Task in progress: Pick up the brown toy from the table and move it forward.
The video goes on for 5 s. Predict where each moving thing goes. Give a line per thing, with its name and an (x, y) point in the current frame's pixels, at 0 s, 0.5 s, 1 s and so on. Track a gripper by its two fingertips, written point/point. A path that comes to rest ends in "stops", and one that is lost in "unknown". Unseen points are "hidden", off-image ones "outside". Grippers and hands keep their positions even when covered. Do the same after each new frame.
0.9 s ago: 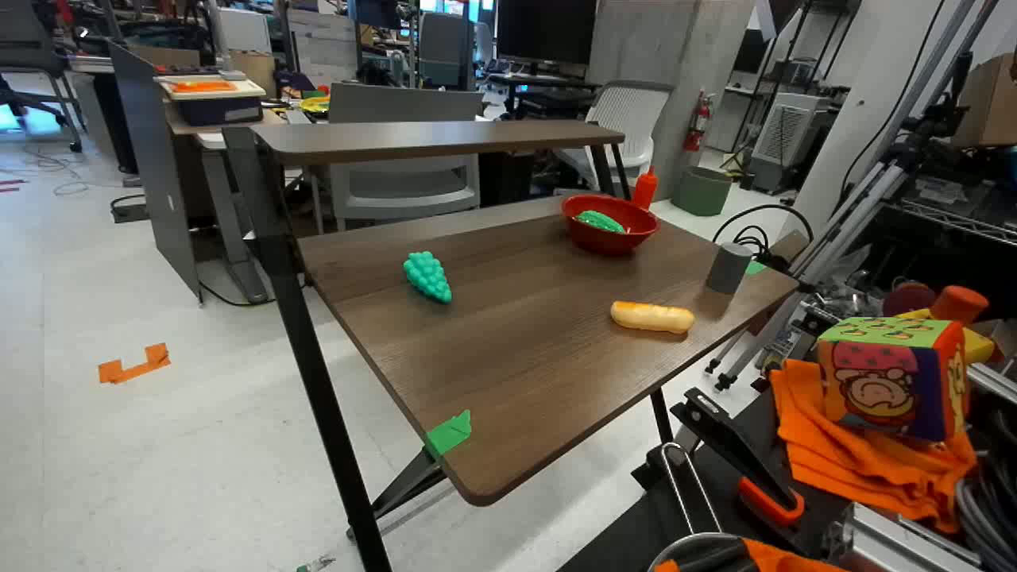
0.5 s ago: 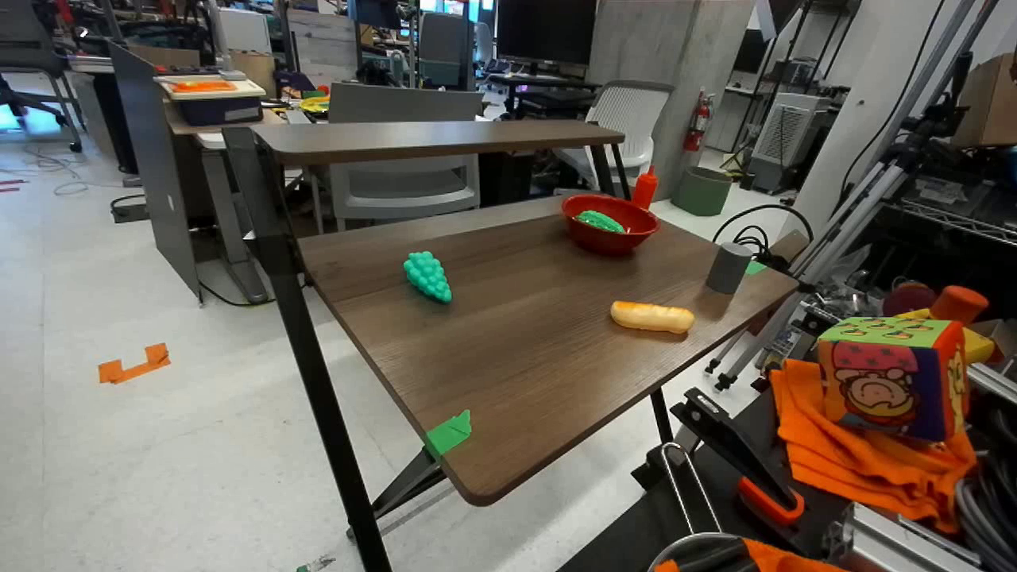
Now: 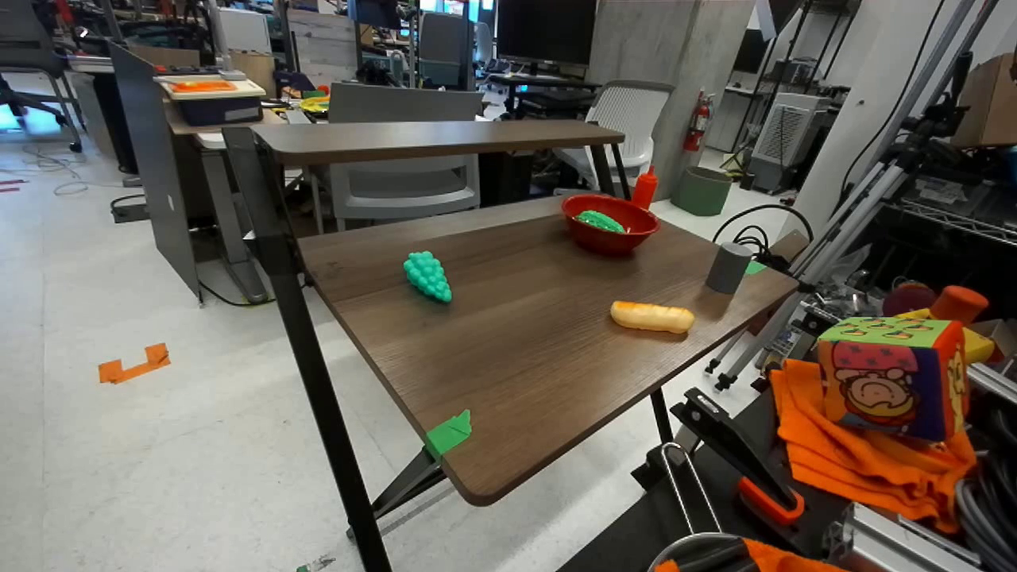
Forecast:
brown toy bread roll: (651, 318) (651, 318) (651, 318) (651, 318) (651, 318) (651, 316) (637, 297) (599, 258) (554, 222) (517, 224) (504, 241)
gripper: outside outside (683, 146)/(672, 164) (655, 245)/(660, 283) (652, 274)/(662, 315) (654, 301)/(661, 335) (652, 308)/(655, 324) (617, 279)/(616, 295) (563, 213)/(552, 223) (525, 219)/(510, 228) (513, 247)/(497, 257)

